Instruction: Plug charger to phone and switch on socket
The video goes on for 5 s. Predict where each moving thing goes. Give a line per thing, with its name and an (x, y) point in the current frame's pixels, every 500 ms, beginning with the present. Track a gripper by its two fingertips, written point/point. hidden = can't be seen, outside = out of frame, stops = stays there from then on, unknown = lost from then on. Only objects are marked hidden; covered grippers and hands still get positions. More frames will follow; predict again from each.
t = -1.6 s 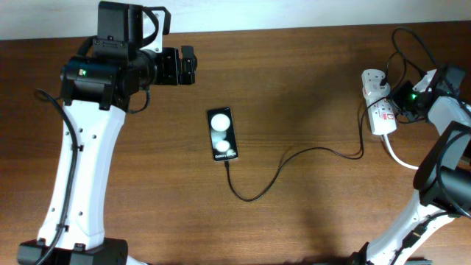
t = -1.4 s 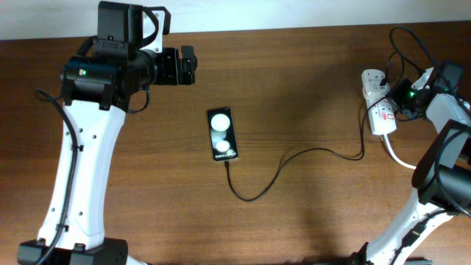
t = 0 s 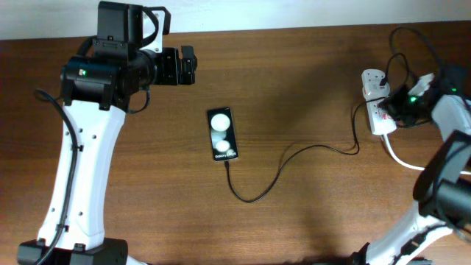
robot's left gripper: (153, 63)/(194, 62) (153, 63)/(194, 62) (153, 63)/(194, 62) (153, 63)/(194, 62) (153, 63)/(194, 62) (153, 63)/(194, 62) (135, 73)/(180, 73) (141, 160)/(179, 163) (122, 163)/(162, 161) (123, 170)/(161, 166) (123, 170)/(161, 166)
robot's right gripper: (380, 104)/(380, 104) (393, 117)/(393, 117) (363, 150)/(403, 150) (332, 151)/(374, 142) (324, 162)/(362, 154) stops

